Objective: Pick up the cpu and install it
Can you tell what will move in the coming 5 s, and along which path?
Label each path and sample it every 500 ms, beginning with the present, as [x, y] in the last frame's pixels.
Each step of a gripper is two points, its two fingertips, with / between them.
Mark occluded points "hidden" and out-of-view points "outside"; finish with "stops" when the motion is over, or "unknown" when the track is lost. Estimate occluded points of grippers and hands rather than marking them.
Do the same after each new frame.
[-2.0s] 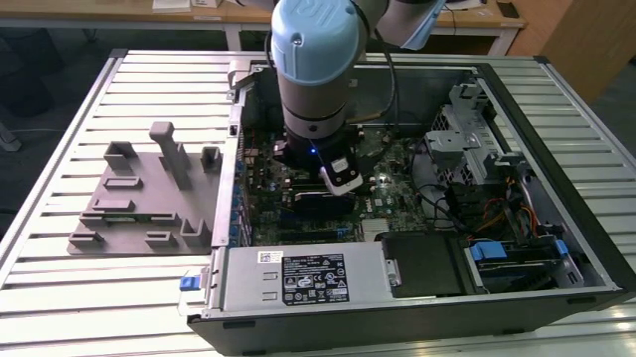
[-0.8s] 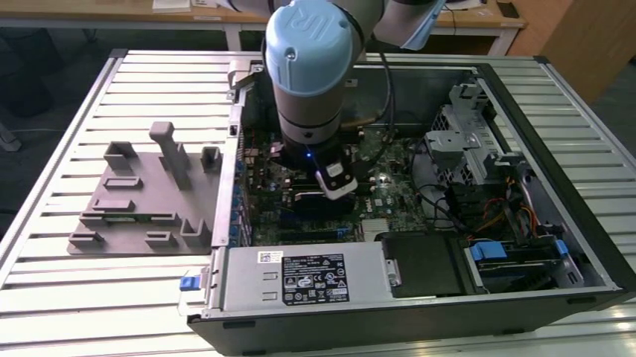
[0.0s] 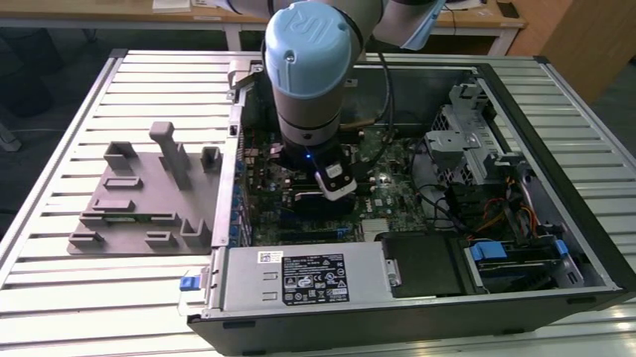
gripper: [310, 179]/[310, 179] [310, 179]/[309, 179] [310, 177]/[309, 177] [310, 176]/[309, 176] [310, 172]/[310, 172] [310, 168]/[310, 168] [313, 168]/[312, 168] [319, 170]/[318, 170] [323, 171]/[323, 171] [327, 167]/[327, 167] [331, 165]/[331, 165]

